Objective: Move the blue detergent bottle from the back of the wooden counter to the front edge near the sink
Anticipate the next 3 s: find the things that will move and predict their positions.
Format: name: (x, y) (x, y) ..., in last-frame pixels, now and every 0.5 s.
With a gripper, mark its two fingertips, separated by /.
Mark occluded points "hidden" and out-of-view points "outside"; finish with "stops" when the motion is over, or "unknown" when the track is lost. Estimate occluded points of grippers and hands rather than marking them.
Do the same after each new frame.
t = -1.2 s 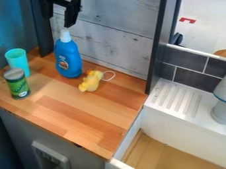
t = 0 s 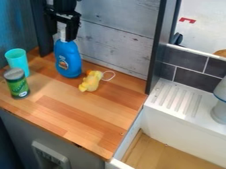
blue detergent bottle: (68, 56) (67, 56) (66, 45) (70, 49) (80, 86) (90, 108) (96, 113)
black robot gripper: (52, 35)/(70, 41) (55, 37)/(67, 41) (52, 26)/(63, 30) (52, 27)/(63, 31) (66, 62)/(77, 67) (78, 84)/(89, 91) (80, 85)/(96, 96)

